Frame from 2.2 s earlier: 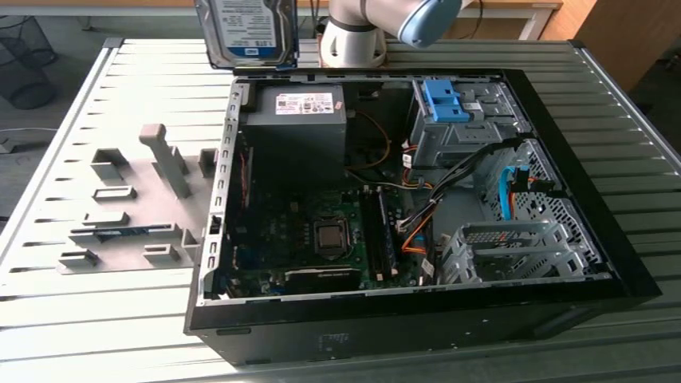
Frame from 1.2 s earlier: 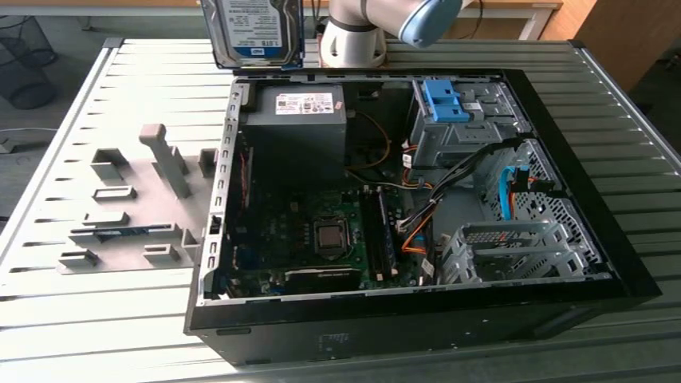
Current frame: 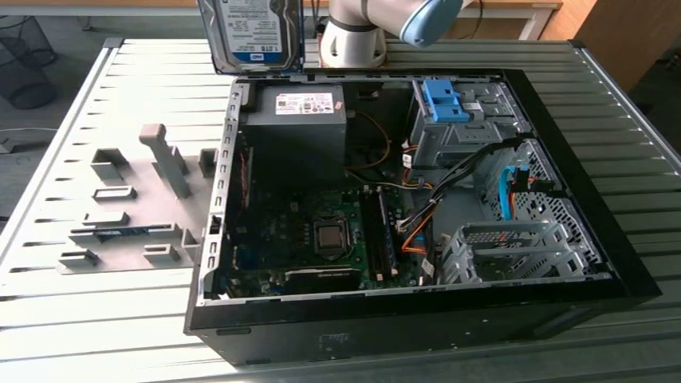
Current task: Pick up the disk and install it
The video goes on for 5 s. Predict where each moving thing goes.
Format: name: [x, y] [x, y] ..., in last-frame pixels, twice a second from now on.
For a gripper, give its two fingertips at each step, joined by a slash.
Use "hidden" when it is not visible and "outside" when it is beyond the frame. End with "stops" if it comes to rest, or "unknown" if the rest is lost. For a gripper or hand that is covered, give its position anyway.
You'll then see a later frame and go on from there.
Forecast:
hard drive in blue caddy: [251, 11] [252, 13] [256, 14] [265, 14] [274, 14] [283, 14] [291, 14] [292, 17] [293, 19] [300, 20] [310, 20]

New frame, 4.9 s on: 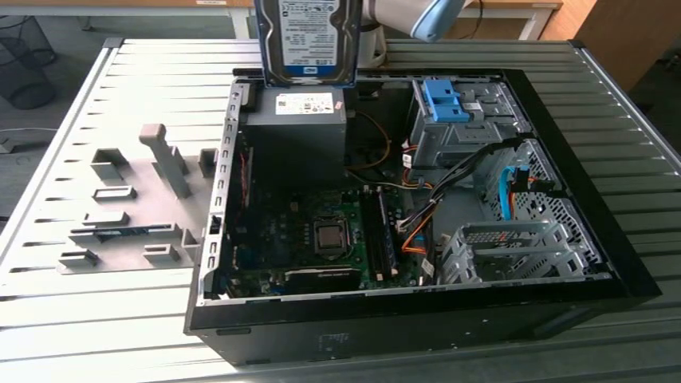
hard drive in blue caddy: [308, 20] [318, 21] [320, 24] [320, 29] [321, 36] [324, 37] [335, 37] [348, 37] [350, 42] [352, 48] [354, 53]
black robot gripper: outside outside outside outside [283, 7]/[284, 0] [286, 9]/[287, 1] [298, 9]/[299, 1] [313, 10]/[313, 2] [314, 13]/[314, 4] [316, 20]/[316, 10] [317, 26]/[317, 15]

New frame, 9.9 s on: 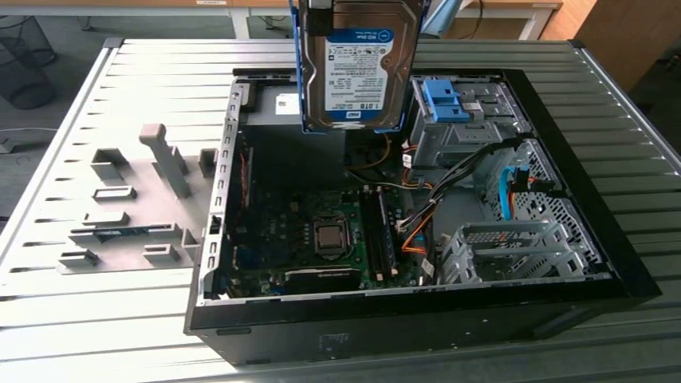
hard drive in blue caddy: [359, 62] [359, 62] [360, 67] [361, 77] [365, 91] [366, 97] [366, 96] [383, 99] [404, 102] [411, 111] [418, 125]
black robot gripper: [320, 35]/[320, 24] [320, 35]/[320, 24] [321, 41]/[321, 30] [322, 52]/[322, 40] [323, 69]/[323, 56] [324, 76]/[324, 62] [325, 76]/[325, 62] [343, 80]/[343, 66] [366, 83]/[365, 68] [372, 93]/[370, 78] [379, 108]/[377, 92]

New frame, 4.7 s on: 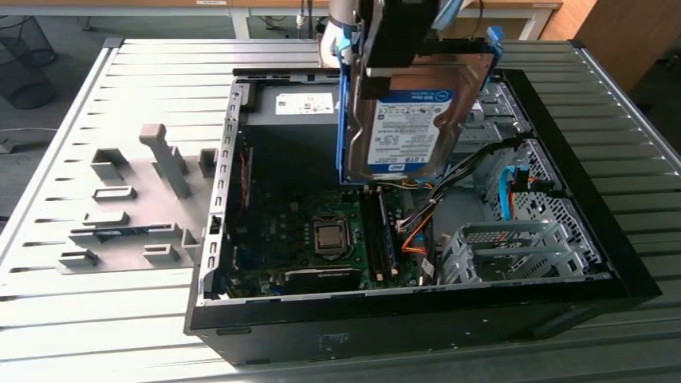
hard drive in blue caddy: [414, 115] [421, 132] [434, 143] [455, 147] [477, 150] [490, 158] [502, 167] [517, 171] [534, 173] [543, 174] [547, 174]
black robot gripper: [375, 97]/[372, 82] [383, 115]/[380, 99] [397, 129]/[394, 111] [422, 133]/[417, 116] [446, 138]/[441, 120] [462, 148]/[456, 129] [476, 159]/[470, 139] [497, 163]/[490, 143] [521, 165]/[512, 146] [533, 167]/[524, 148] [537, 168]/[529, 149]

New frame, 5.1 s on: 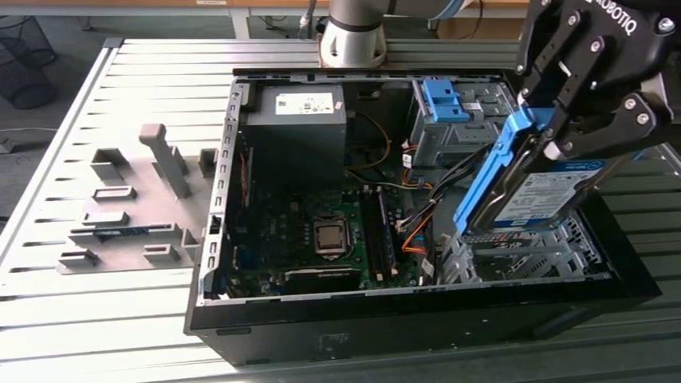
hard drive in blue caddy: [548, 174] [556, 178] [559, 182] [557, 185] [555, 187] [554, 189] [553, 190] [550, 195] [547, 198] [521, 228] [496, 259]
black robot gripper: [538, 168]/[530, 149] [549, 172]/[541, 153] [552, 176]/[544, 157] [550, 180]/[542, 161] [549, 183]/[540, 164] [547, 185]/[539, 166] [546, 186]/[537, 167] [543, 190]/[534, 172] [541, 194]/[532, 176] [538, 197]/[525, 169] [535, 201]/[516, 165]

